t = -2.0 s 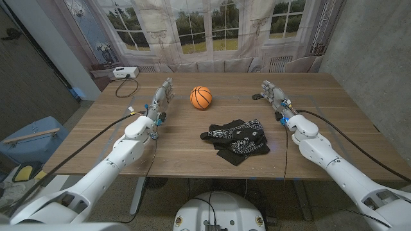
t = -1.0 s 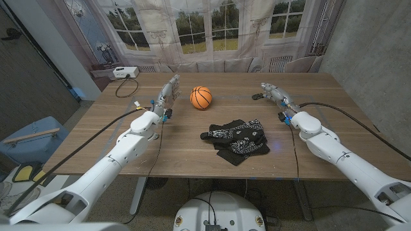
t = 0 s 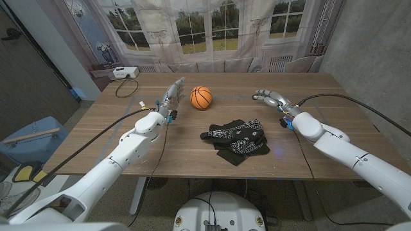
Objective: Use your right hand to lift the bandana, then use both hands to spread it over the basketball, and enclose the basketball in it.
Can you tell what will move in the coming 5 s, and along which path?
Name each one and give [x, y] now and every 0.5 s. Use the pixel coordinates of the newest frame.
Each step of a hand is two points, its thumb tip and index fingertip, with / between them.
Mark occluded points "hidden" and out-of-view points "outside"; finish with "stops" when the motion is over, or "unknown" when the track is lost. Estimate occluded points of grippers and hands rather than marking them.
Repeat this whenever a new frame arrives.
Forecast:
right robot hand: [254, 97]/[256, 92] [247, 101]/[251, 95] [241, 106]/[246, 98] [238, 111]/[245, 102] [237, 116]/[246, 106] [235, 119]/[245, 110] [234, 121]/[244, 113] [234, 122]/[243, 116] [235, 126]/[239, 117] [232, 120]/[232, 114] [230, 108]/[230, 102]

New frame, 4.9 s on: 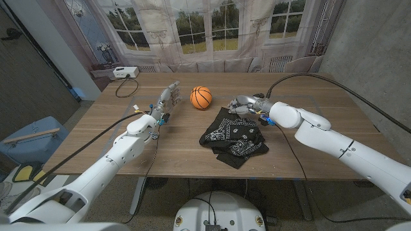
orange basketball: [201, 98] [201, 98] [201, 98] [201, 98] [202, 98] [203, 98] [204, 98] [208, 98] [216, 97] stops
black paisley bandana: [234, 137] [234, 128] [236, 114] [252, 98] [265, 88] [275, 77] [284, 71] [282, 68] [281, 74] [278, 75] [276, 75]
left robot hand: [173, 88]/[179, 81] [177, 87]/[184, 82] [180, 87]/[189, 83] [185, 88]/[194, 83] [189, 89]/[196, 84] [193, 89]/[199, 85] [202, 89]/[203, 84] [212, 88]/[210, 82] [225, 91]/[223, 80] [228, 86]/[224, 73] [231, 81]/[225, 66]
right robot hand: [229, 112]/[229, 106] [234, 93]/[234, 87] [246, 75]/[247, 69] [267, 54]/[268, 49] [285, 34]/[287, 28] [302, 12]/[305, 8] [315, 0]/[319, 0] [317, 0]/[322, 0] outside outside outside

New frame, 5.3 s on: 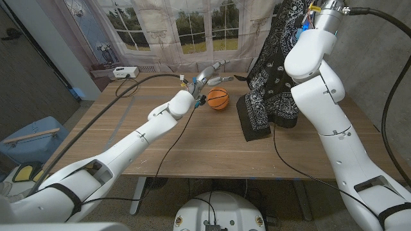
black paisley bandana: [274, 76] [273, 77] [274, 76] [273, 76] [271, 76] [271, 74] [274, 74] [273, 73] [269, 67] [266, 64] [258, 70]
left robot hand: [233, 78]/[226, 62] [240, 79]/[234, 60] [249, 82]/[244, 62] [249, 79]/[246, 63] [242, 71]/[240, 62] [236, 63]/[235, 59] [236, 51]/[236, 46] [238, 30]/[238, 26] [242, 9]/[239, 7] [243, 0]/[239, 0] [226, 0]/[220, 0]

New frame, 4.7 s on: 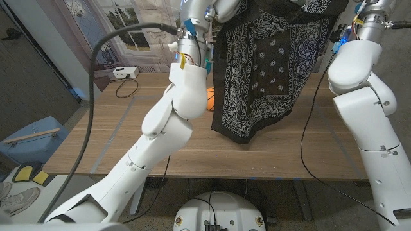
black paisley bandana: [264, 64] [254, 74] [223, 76] [212, 81] [209, 89] [206, 93] [204, 97] [202, 102] [202, 107] [203, 113] [204, 114]
left robot hand: [241, 0]/[236, 0] [216, 0]/[209, 0] [196, 0]/[189, 0] [180, 3]/[173, 0] [162, 22]/[156, 18] [162, 31]/[155, 26] [161, 40]/[153, 35] [159, 49]/[150, 43] [160, 61]/[147, 52] [166, 65]/[149, 55] [176, 60]/[157, 51]
right robot hand: outside [313, 0]/[314, 0] [277, 2]/[279, 0] [260, 17]/[261, 10] [249, 29]/[250, 23] [243, 35]/[244, 30] [237, 41]/[238, 36] [226, 46]/[228, 41] [215, 55]/[219, 50] [214, 72]/[222, 65] [212, 70]/[222, 68]

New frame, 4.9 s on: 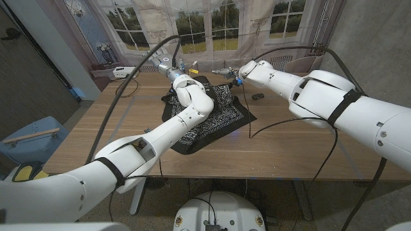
left robot hand: [175, 60]/[156, 51] [184, 60]/[162, 52] [190, 55]/[172, 52] [193, 51]/[178, 52] [192, 48]/[179, 50] [191, 47]/[180, 49] stops
right robot hand: [212, 71]/[222, 70] [214, 65]/[222, 62] [205, 69]/[207, 63] [198, 76]/[198, 67] [196, 89]/[195, 75] [198, 98]/[195, 81] [202, 104]/[197, 85] [206, 108]/[201, 89] [209, 108]/[203, 90] [212, 106]/[206, 89] [209, 101]/[205, 82]

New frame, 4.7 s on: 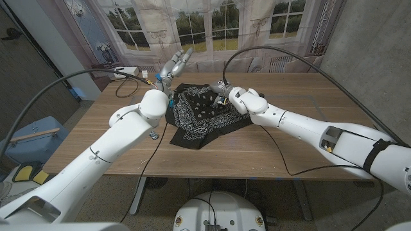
black paisley bandana: [206, 114] [203, 110] [200, 106] [199, 94] [204, 83] [207, 79] [210, 75] [213, 74] [212, 89] [210, 104] [210, 110]
left robot hand: [192, 48]/[182, 50] [192, 49]/[183, 51] [192, 50]/[184, 51] [192, 51]/[184, 52] [192, 50]/[184, 52] [190, 50]/[185, 49] [187, 50]/[186, 46] [185, 49]/[187, 43] [184, 46]/[187, 38] [183, 43]/[186, 34] [182, 40]/[185, 30]
right robot hand: [213, 106]/[208, 89] [206, 97]/[203, 78] [199, 89]/[198, 67] [196, 74]/[196, 53] [197, 62]/[199, 40] [203, 58]/[205, 36] [208, 54]/[211, 31] [212, 55]/[215, 32] [208, 75]/[208, 52] [204, 94]/[202, 73] [200, 108]/[198, 85]

